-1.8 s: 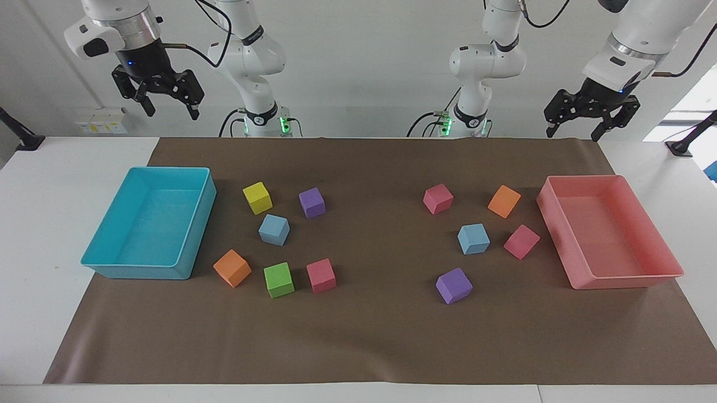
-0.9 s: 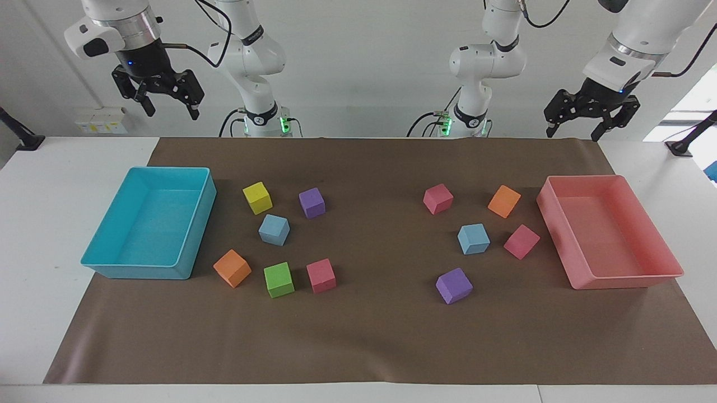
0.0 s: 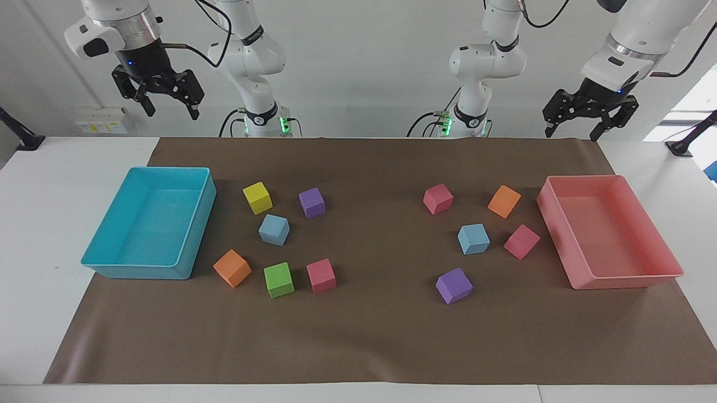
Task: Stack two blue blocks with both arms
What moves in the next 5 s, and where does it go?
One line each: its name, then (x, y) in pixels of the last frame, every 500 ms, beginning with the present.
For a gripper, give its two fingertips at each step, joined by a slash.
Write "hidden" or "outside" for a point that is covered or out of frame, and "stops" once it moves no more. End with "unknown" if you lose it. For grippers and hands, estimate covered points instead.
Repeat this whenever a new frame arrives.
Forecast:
robot's right gripper: (153, 113)/(194, 116) (153, 113)/(194, 116) (156, 113)/(197, 116) (156, 114)/(196, 115) (157, 114)/(197, 116) (157, 113)/(197, 115) (155, 113)/(195, 115) (164, 122)/(203, 124) (188, 151)/(225, 152) (231, 198)/(265, 195) (247, 216)/(278, 213)

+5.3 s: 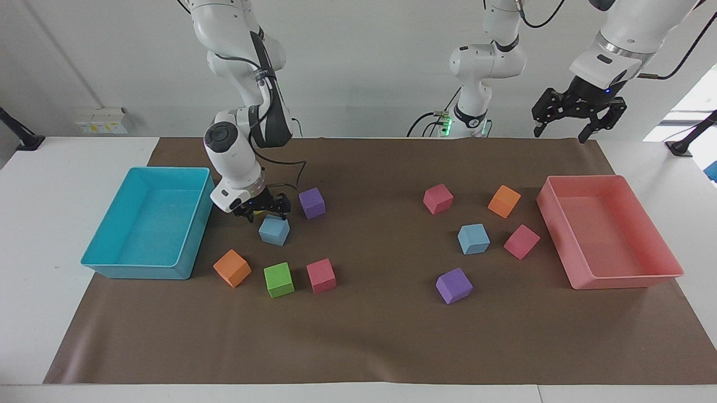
blue block: (273, 229) (278, 228) (273, 231) (273, 231) (272, 231) (269, 230) (279, 216) (322, 208) (354, 214) (379, 224) (379, 225)
robot's left gripper: (541, 133)/(583, 138) (537, 133)/(579, 138) (536, 133)/(578, 138) stops
robot's right gripper: (253, 221)/(283, 219) (263, 222)/(292, 220) (259, 222)/(289, 219) (259, 224)/(289, 221) (263, 228)/(288, 226) (264, 228)/(283, 227) (264, 211)/(283, 209) (312, 205)/(331, 203) (360, 212)/(378, 211) (371, 222)/(389, 221) (369, 223)/(386, 221)

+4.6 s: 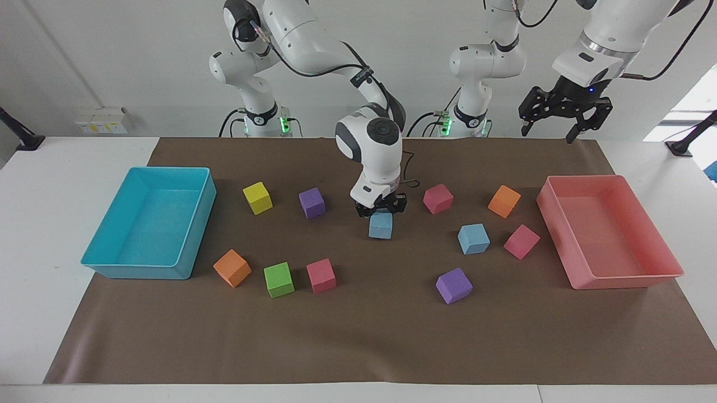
robot's left gripper: (528, 132)/(570, 138) (531, 134)/(573, 140) (531, 134)/(574, 140) (530, 134)/(573, 140) (530, 134)/(572, 140) (530, 134)/(572, 140) (528, 139)/(570, 145) (511, 172)/(550, 176) (479, 201)/(516, 205) (473, 222)/(507, 224) (467, 230)/(498, 232)
robot's right gripper: (371, 222)/(389, 220) (368, 223)/(385, 220) (367, 223)/(383, 220) (362, 219)/(391, 214) (350, 208)/(382, 205) (342, 212)/(371, 205) (352, 218)/(357, 216) (350, 226)/(350, 226) stops

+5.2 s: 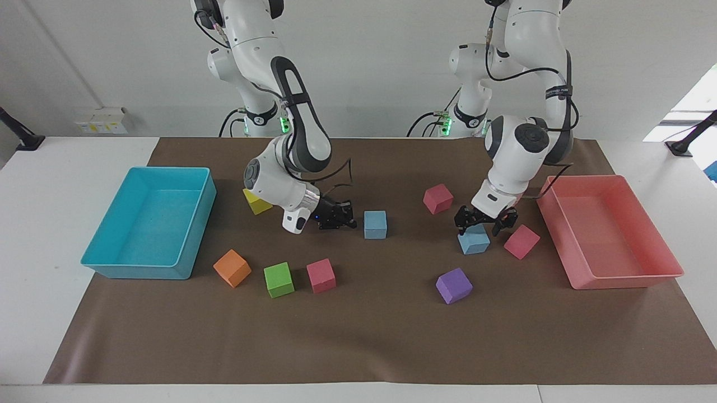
blue block: (474, 238) (474, 238) (474, 239) (467, 233) (447, 218) (414, 206) (377, 205) (374, 214) stops
robot's left gripper: (465, 235)/(495, 235) (461, 236)/(491, 235) (460, 242)/(488, 241) (465, 246)/(484, 245) (458, 228)/(479, 229) (404, 206)/(425, 207) (367, 207)/(386, 208) (361, 218)/(380, 218) (364, 220)/(383, 220) stops

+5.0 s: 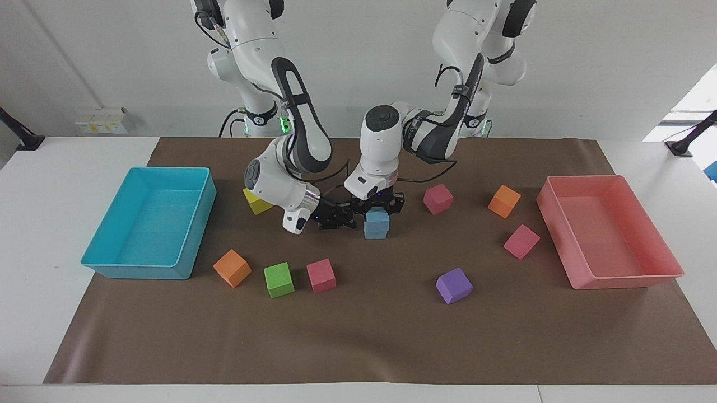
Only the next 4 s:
robot's left gripper: (367, 221)/(386, 221) (367, 221)/(386, 221) (367, 221)/(386, 220) (364, 219)/(390, 219) (366, 208)/(398, 208) (405, 194)/(440, 195) (493, 176)/(531, 179) (538, 143)/(579, 147) (541, 132)/(583, 136)
robot's right gripper: (355, 227)/(355, 227) (355, 227)/(355, 227) (355, 227)/(355, 226) (354, 227)/(354, 227) (350, 229)/(359, 224) (329, 234)/(353, 221) (282, 219)/(313, 210) (223, 197)/(258, 192) (178, 167)/(215, 166)

